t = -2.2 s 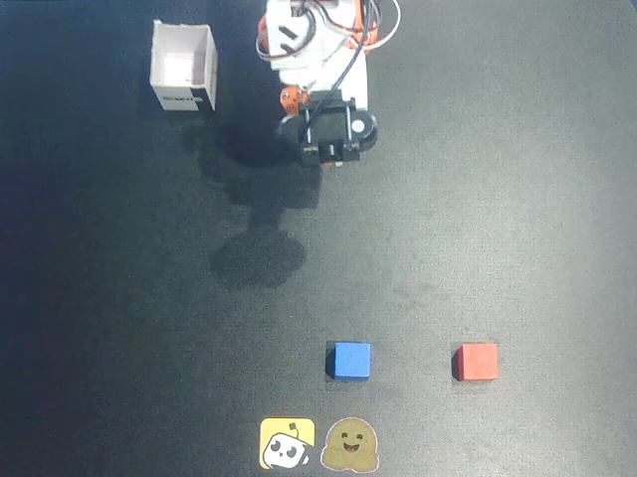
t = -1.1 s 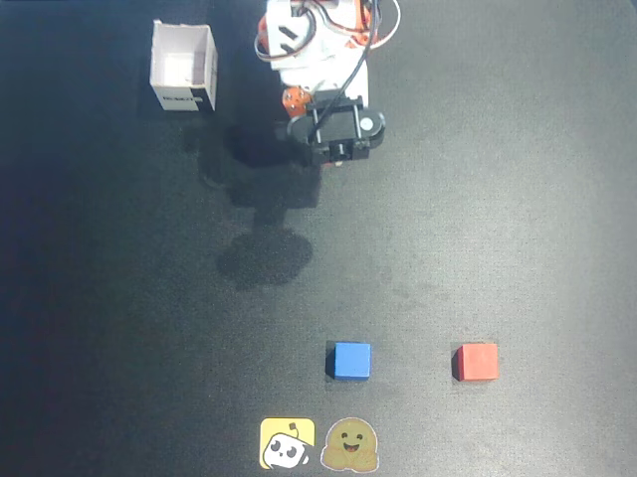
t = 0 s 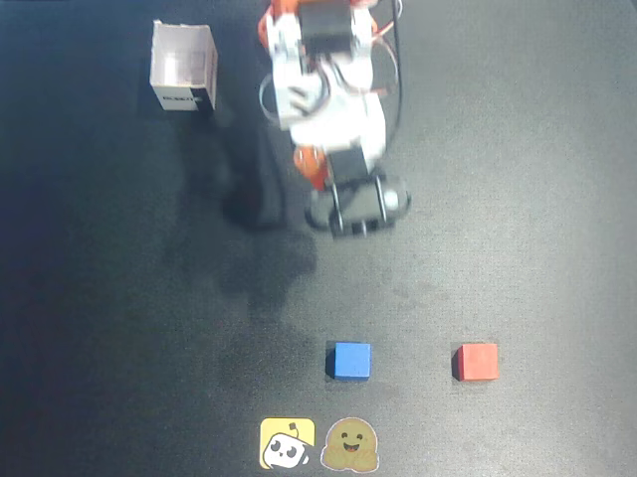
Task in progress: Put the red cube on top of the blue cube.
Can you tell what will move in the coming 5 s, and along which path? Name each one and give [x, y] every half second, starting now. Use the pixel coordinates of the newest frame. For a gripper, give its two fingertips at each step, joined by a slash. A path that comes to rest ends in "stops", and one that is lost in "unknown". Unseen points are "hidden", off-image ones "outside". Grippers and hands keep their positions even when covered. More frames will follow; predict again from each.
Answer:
gripper: [344, 202]/[344, 202] [406, 270]/[406, 270] [464, 314]/[464, 314] [484, 337]/[484, 337] [489, 337]/[489, 337] [505, 353]/[470, 358] [507, 356]/[456, 362] [509, 357]/[459, 360] [506, 358]/[457, 359] [506, 363]/[459, 363] [507, 364]/[479, 364]

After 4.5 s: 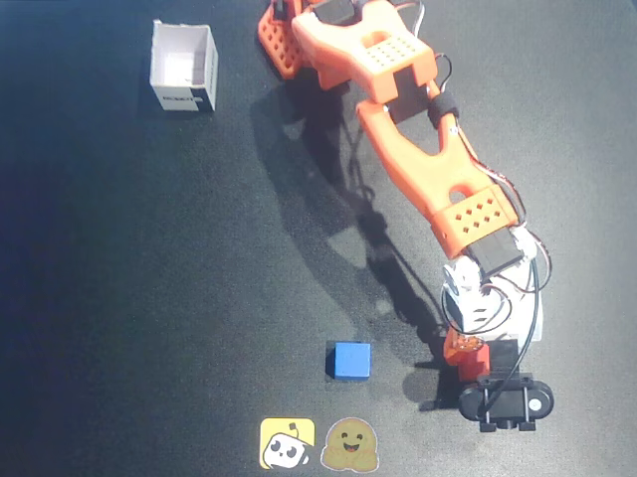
red cube: [477, 362] [476, 361] [476, 361] [473, 355] [450, 344] [405, 339] [366, 338] [345, 342] [342, 346] [345, 350] [348, 354]
gripper: [506, 363]/[459, 363] [507, 364]/[479, 364] [501, 356]/[475, 355] [489, 349]/[462, 347] [479, 342]/[450, 340] [434, 342]/[405, 338] [378, 346]/[350, 339] [358, 349]/[330, 341] [358, 356]/[330, 348] [360, 355]/[333, 347] [363, 356]/[336, 348]

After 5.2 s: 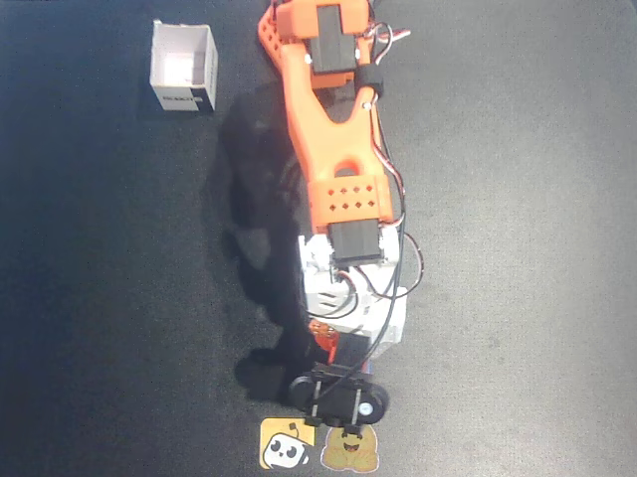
gripper: [366, 354]/[339, 348] [369, 353]/[342, 350] [369, 354]/[342, 351] [369, 357]/[341, 354] [370, 357]/[340, 354] [368, 352]/[334, 348] [368, 352]/[322, 346] [378, 351]/[328, 345] [368, 296]/[363, 296] [349, 219]/[349, 219] [344, 175]/[344, 175]

